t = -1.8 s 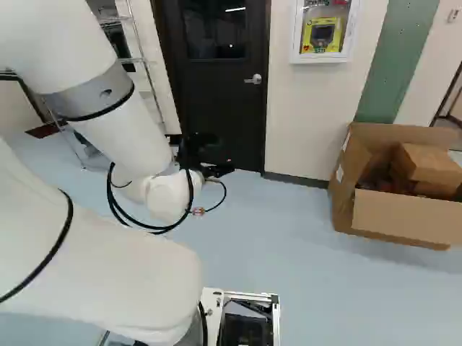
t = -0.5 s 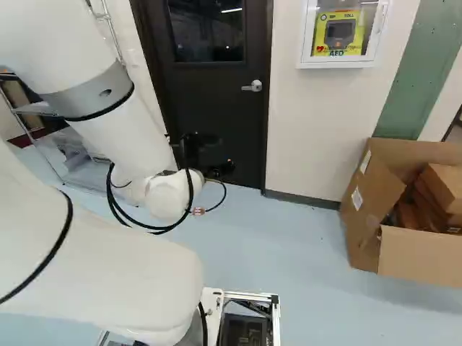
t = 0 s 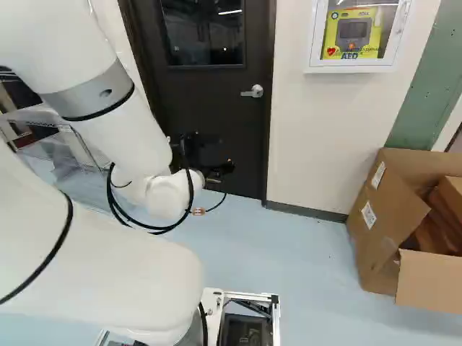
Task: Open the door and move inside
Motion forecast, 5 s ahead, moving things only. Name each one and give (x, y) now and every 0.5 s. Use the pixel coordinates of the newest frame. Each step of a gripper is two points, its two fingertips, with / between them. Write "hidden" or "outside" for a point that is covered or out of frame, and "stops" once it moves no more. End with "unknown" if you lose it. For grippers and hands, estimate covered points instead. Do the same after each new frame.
dark door with window and silver lever handle: (209, 81) (206, 86) (197, 89) (181, 93) stops
black robot gripper: (195, 158)/(228, 163) (195, 158)/(228, 163) (195, 158)/(228, 163) (195, 158)/(228, 163) (194, 157)/(228, 161) (193, 146)/(225, 150) (192, 134)/(223, 137) (191, 125)/(221, 128) (191, 116)/(220, 119) (191, 106)/(220, 108) (190, 102)/(218, 104)

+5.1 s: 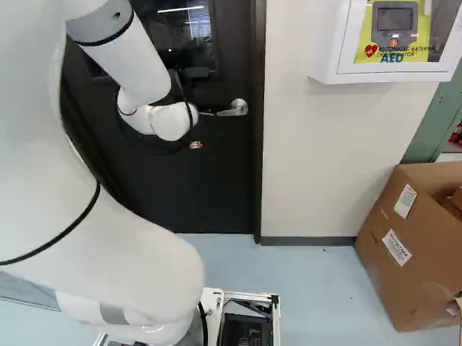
black robot gripper: (190, 101)/(218, 103) (189, 99)/(216, 102) (191, 108)/(218, 111) (192, 117)/(219, 119) (194, 123)/(220, 126) (194, 126)/(220, 129) (192, 120)/(219, 123) (190, 113)/(218, 116) (191, 105)/(220, 108) (196, 99)/(226, 101) (201, 101)/(228, 104)

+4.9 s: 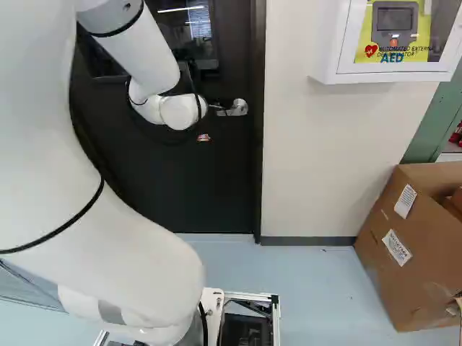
black robot gripper: (200, 100)/(228, 103) (203, 106)/(230, 109) (205, 113)/(231, 117) (207, 119)/(232, 124) (207, 122)/(232, 126) (211, 120)/(235, 125) (214, 118)/(236, 122) (214, 116)/(236, 119) (213, 113)/(233, 116) (212, 111)/(231, 114) (210, 110)/(229, 112)

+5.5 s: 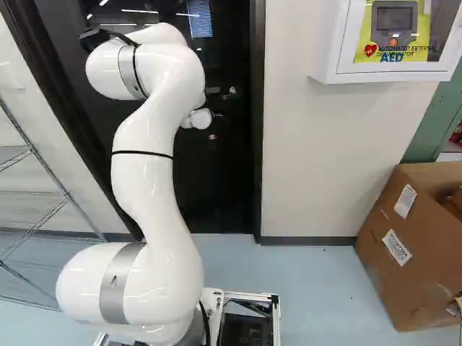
black robot gripper: (208, 109)/(226, 110) (205, 109)/(224, 110) (200, 109)/(219, 109) (196, 108)/(215, 108) (197, 108)/(214, 108) (197, 109)/(216, 109) (193, 109)/(213, 110) (190, 112)/(212, 113) (190, 116)/(213, 117) (189, 120)/(214, 121) (189, 125)/(214, 126)

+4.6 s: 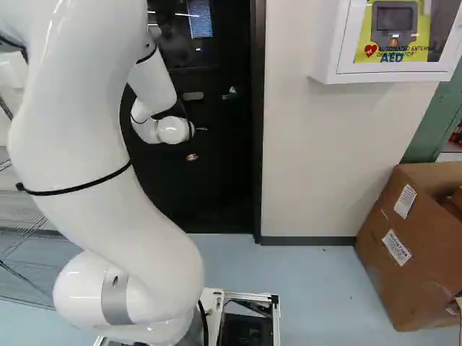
dark door with window and silver lever handle: (176, 89) (176, 89) (176, 89) (176, 89) (176, 89) (176, 91) (176, 94) (175, 97) (175, 100) (174, 104) (171, 107)
black robot gripper: (189, 120)/(214, 122) (189, 126)/(215, 127) (189, 132)/(216, 133) (189, 137)/(218, 139) stops

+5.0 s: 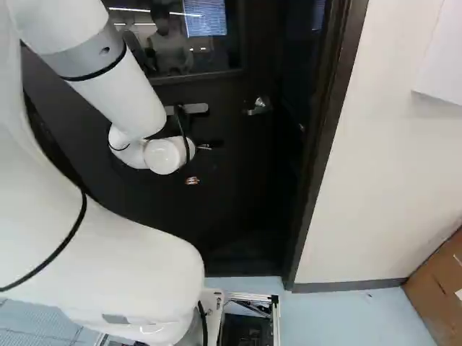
dark door with window and silver lever handle: (171, 107) (171, 107) (171, 106) (168, 105) (164, 104) (160, 103) (156, 101) (153, 101) (149, 100) (145, 99) (141, 98)
black robot gripper: (189, 138)/(219, 141) (189, 136)/(217, 138) (188, 134)/(216, 136) (188, 131)/(214, 133) (188, 128)/(213, 132) (188, 126)/(212, 130) (186, 125)/(209, 129) (182, 124)/(205, 128) (178, 123)/(201, 127) (176, 122)/(198, 126) (173, 120)/(195, 125)

